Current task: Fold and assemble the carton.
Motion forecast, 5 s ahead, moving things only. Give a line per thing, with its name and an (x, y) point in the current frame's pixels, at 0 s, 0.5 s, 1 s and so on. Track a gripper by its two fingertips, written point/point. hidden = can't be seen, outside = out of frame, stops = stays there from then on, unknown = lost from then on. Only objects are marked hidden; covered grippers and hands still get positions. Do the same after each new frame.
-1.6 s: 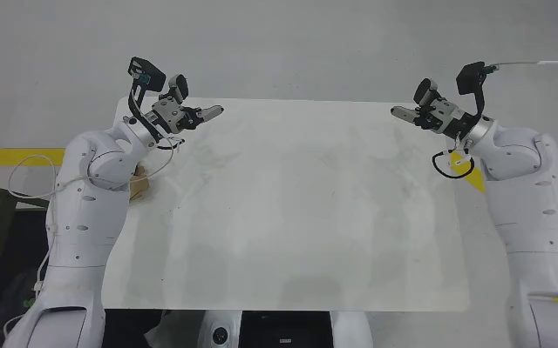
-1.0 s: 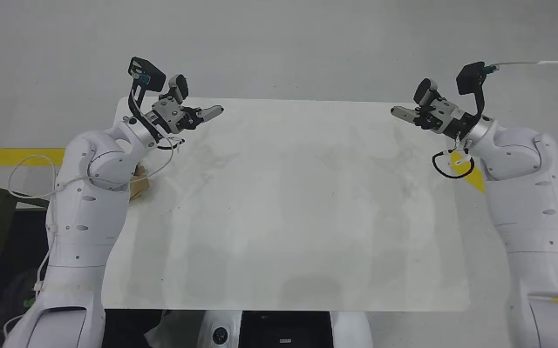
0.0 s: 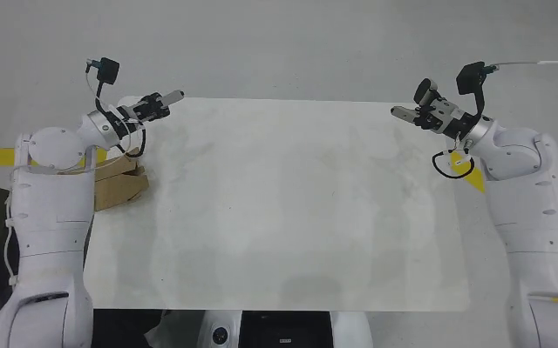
brown cardboard carton: (106, 180) (106, 180) (106, 180) (106, 180) (106, 180) (106, 180) (109, 178) (113, 168) (129, 145) (163, 126) (205, 127)
robot's left gripper: (166, 103)/(182, 93) (132, 106)/(139, 86) (98, 126)/(104, 99) (65, 142)/(74, 109) (50, 173)/(74, 140) (54, 189)/(75, 156) (64, 188)/(80, 162) (72, 158)/(72, 158) (79, 119)/(79, 119) (124, 96)/(124, 96) (171, 82)/(171, 82)

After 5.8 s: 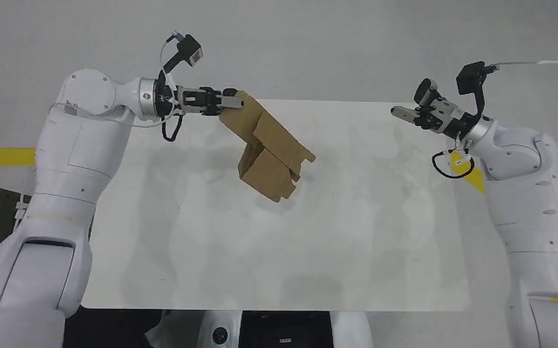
brown cardboard carton: (267, 149) (274, 184) (276, 199) (274, 198) (273, 201) (271, 200) (269, 200) (276, 172) (285, 140) (285, 134) (278, 132)
robot's left gripper: (245, 104)/(245, 104) (261, 142)/(261, 142) (267, 158)/(267, 158) (262, 155)/(262, 155) (261, 157)/(261, 157) (260, 158)/(260, 158) (258, 154)/(258, 155) (232, 120)/(232, 122) (238, 129)/(237, 131) (235, 124)/(239, 120) (246, 138)/(252, 138)
robot's right gripper: (392, 111)/(415, 86) (381, 121)/(400, 95) (337, 149)/(339, 123) (305, 178)/(299, 148) (289, 196)/(281, 165) (274, 194)/(271, 182) (269, 189)/(269, 189) (282, 160)/(282, 160) (301, 125)/(301, 125) (301, 122)/(301, 122) (291, 121)/(291, 121)

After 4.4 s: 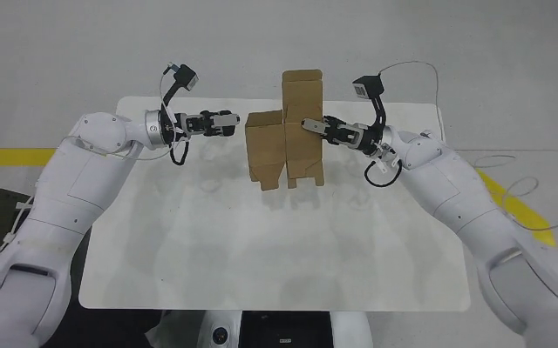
brown cardboard carton: (287, 134) (278, 134) (277, 123) (273, 135) (271, 153) (275, 180) (279, 189) (282, 179) (285, 168) (286, 153) (287, 139)
robot's left gripper: (235, 123)/(238, 119) (245, 135)/(250, 134) (255, 147)/(259, 148) (254, 153)/(254, 153) (245, 172)/(245, 172) (250, 194)/(250, 194) (250, 203)/(250, 203) (248, 201)/(248, 201) (239, 160)/(243, 151) (245, 152)/(245, 128) (241, 144)/(236, 117)
robot's right gripper: (302, 122)/(302, 122) (292, 122)/(292, 122) (292, 113)/(292, 113) (297, 114)/(296, 113) (327, 134)/(318, 140) (318, 163)/(312, 163) (309, 172)/(307, 169) (305, 175)/(305, 175) (315, 150)/(315, 150) (312, 132)/(312, 133) (315, 133)/(315, 133)

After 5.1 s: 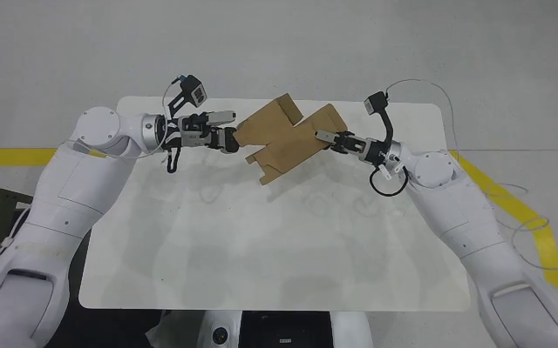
brown cardboard carton: (287, 137) (284, 137) (282, 137) (282, 138) (282, 138) (259, 135) (260, 149) (264, 164) (263, 164) (263, 167) (264, 169)
robot's left gripper: (240, 142)/(234, 115) (243, 140)/(239, 110) (247, 134)/(248, 115) (248, 135)/(251, 126) (252, 136)/(252, 136) (247, 129)/(247, 129) (251, 149)/(251, 149) (255, 167)/(255, 167) (254, 163)/(254, 163) (255, 167)/(255, 167) (255, 170)/(255, 170)
robot's right gripper: (315, 133)/(315, 133) (310, 134)/(310, 134) (308, 134)/(308, 134) (308, 134)/(308, 134) (308, 134)/(308, 134) (327, 136)/(326, 140) (309, 154)/(299, 152) (296, 153)/(287, 147) (293, 155)/(285, 147) (288, 159)/(280, 154) (289, 159)/(280, 157)

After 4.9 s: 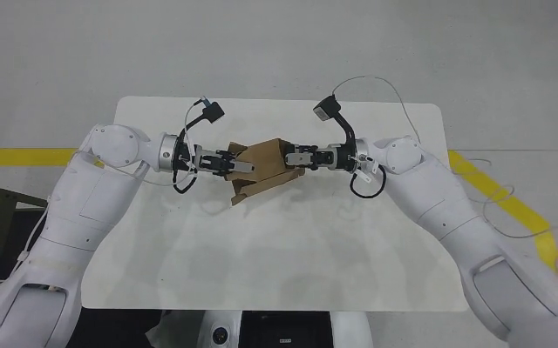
brown cardboard carton: (263, 169) (266, 169) (268, 171) (268, 174) (273, 176) (274, 171) (275, 165) (276, 163) (275, 163) (272, 165) (270, 166)
robot's left gripper: (255, 169)/(255, 169) (255, 171)/(255, 171) (255, 172)/(255, 172) (256, 177)/(256, 178) (252, 175)/(255, 178) (244, 169)/(236, 162) (251, 170)/(237, 157) (255, 169)/(244, 157) (246, 156)/(235, 144) (251, 160)/(242, 147) (253, 162)/(247, 150)
robot's right gripper: (289, 160)/(280, 157) (281, 158)/(277, 159) (280, 158)/(277, 160) (268, 167)/(267, 168) (266, 167)/(266, 167) (273, 157)/(273, 157) (267, 155)/(267, 155) (266, 154)/(266, 154) (267, 153)/(267, 153) (261, 157)/(261, 157) (258, 159)/(258, 159)

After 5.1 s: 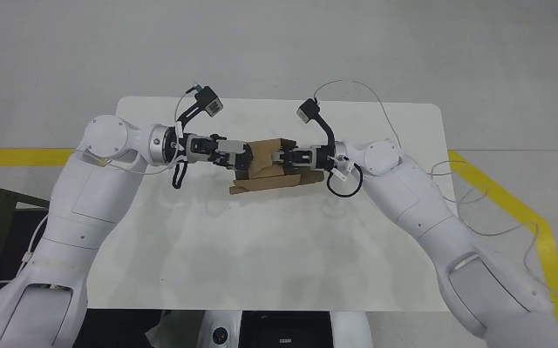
brown cardboard carton: (270, 166) (270, 168) (265, 182) (269, 169) (272, 149) (267, 138) (262, 136) (274, 138) (289, 148) (284, 146) (273, 146)
robot's left gripper: (251, 159)/(244, 147) (244, 157)/(240, 142) (244, 155)/(239, 140) (244, 155)/(239, 140) (248, 163)/(245, 152) (251, 170)/(248, 161) (252, 172)/(249, 163) (243, 159)/(238, 148) (224, 146)/(232, 133) (224, 151)/(242, 145) (228, 153)/(245, 149)
robot's right gripper: (259, 156)/(259, 156) (263, 159)/(263, 159) (257, 173)/(257, 173) (262, 159)/(262, 159) (266, 138)/(266, 138) (264, 129)/(264, 129) (254, 133)/(254, 133) (270, 127)/(269, 127) (287, 138)/(287, 138) (283, 136)/(283, 137) (271, 139)/(271, 139)

